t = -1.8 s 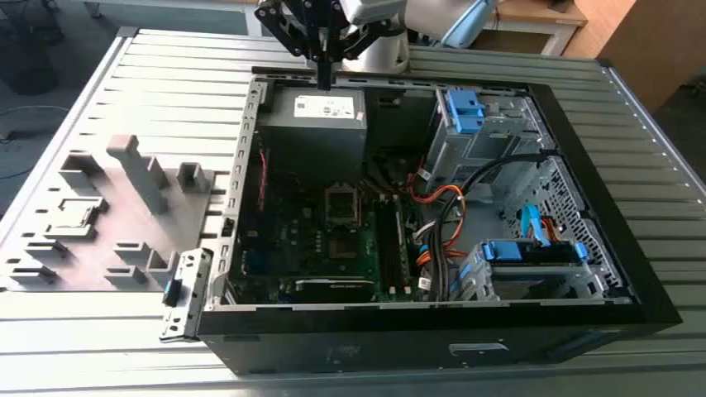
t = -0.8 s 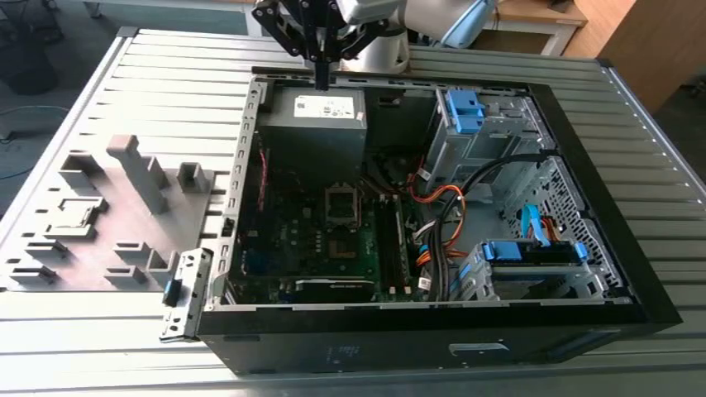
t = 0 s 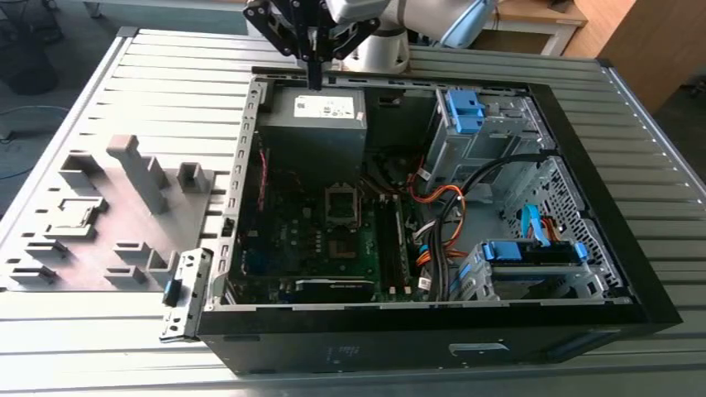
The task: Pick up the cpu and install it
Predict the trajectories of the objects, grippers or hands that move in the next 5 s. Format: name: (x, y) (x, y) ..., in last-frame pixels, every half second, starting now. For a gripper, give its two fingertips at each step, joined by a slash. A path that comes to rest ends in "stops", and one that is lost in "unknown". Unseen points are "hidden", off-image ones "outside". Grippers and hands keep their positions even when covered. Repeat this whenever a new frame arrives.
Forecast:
gripper: (317, 85)/(317, 85) (311, 85)/(311, 85) (305, 85)/(305, 84) (297, 84)/(296, 84) (289, 84)/(288, 84) (280, 84)/(279, 84) (271, 84)/(270, 84) (260, 84)/(260, 84) (248, 84)/(248, 84) (236, 84)/(236, 84) (225, 84)/(224, 84)

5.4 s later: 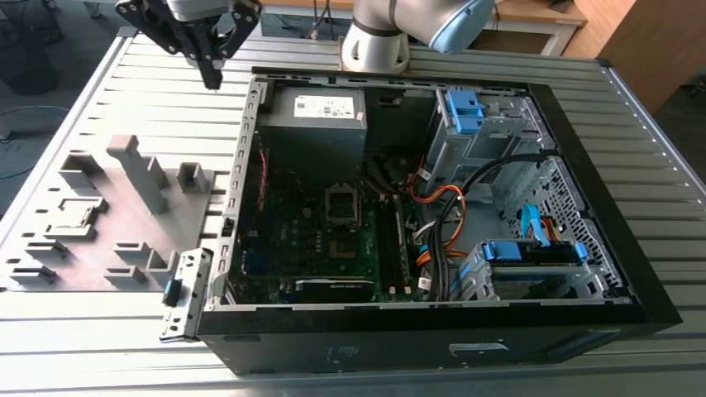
gripper: (217, 84)/(216, 84) (207, 84)/(206, 84) (197, 84)/(196, 84) (187, 85)/(187, 85) (179, 85)/(178, 85) (166, 86)/(166, 86) (155, 86)/(154, 86) (145, 86)/(145, 86) (137, 87)/(137, 87) (131, 87)/(130, 87) (123, 88)/(123, 88)

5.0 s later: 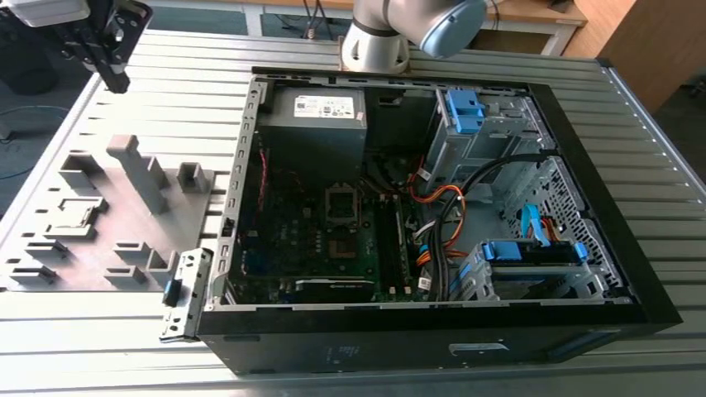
gripper: (123, 88)/(123, 88) (112, 89)/(111, 89) (99, 89)/(99, 89) (85, 90)/(85, 90) (72, 91)/(72, 91) (61, 93)/(60, 93) (51, 95)/(50, 95) (49, 95)/(48, 95) (48, 95)/(48, 95) (49, 98)/(48, 98) (49, 103)/(49, 103)

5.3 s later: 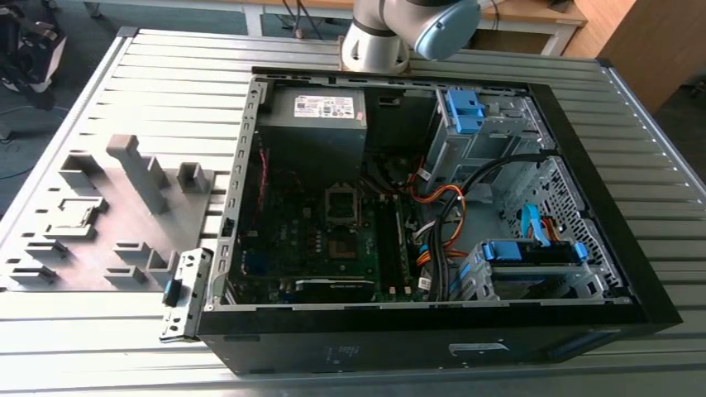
gripper: (50, 106)/(50, 106) (52, 112)/(51, 112) (54, 116)/(54, 116) (56, 120)/(56, 120) (57, 123)/(56, 123) (56, 126)/(56, 126) (55, 130)/(54, 130) (54, 135)/(54, 135) (54, 138)/(53, 138) (52, 141)/(52, 141) (47, 143)/(46, 143)

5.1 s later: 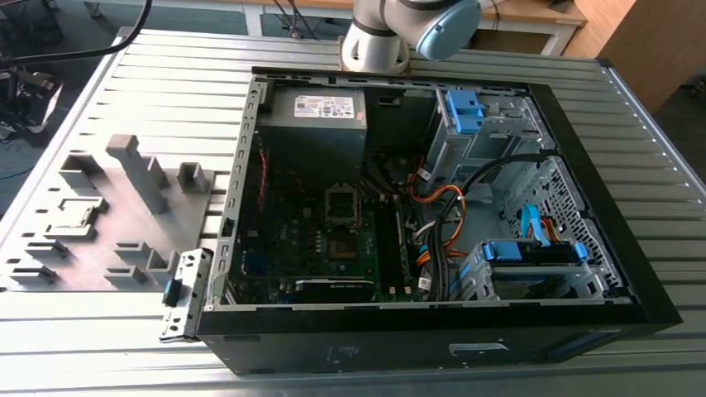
gripper: (45, 144)/(45, 144) (41, 148)/(40, 148) (38, 152)/(37, 152) (38, 154)/(37, 154) (38, 154)/(37, 154) (39, 155)/(38, 155) (41, 160)/(40, 160) (43, 164)/(42, 164) (44, 169)/(43, 168) (46, 172)/(46, 172) (48, 176)/(48, 176)

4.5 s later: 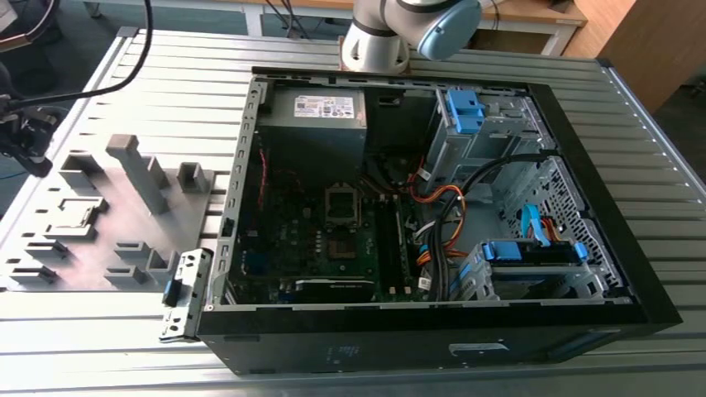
gripper: (46, 172)/(46, 172) (48, 176)/(48, 176) (51, 180)/(50, 180) (54, 184)/(54, 184) (58, 189)/(58, 189) (62, 193)/(61, 193) (65, 196)/(64, 196) (65, 198)/(65, 198) (66, 202)/(65, 202) stops

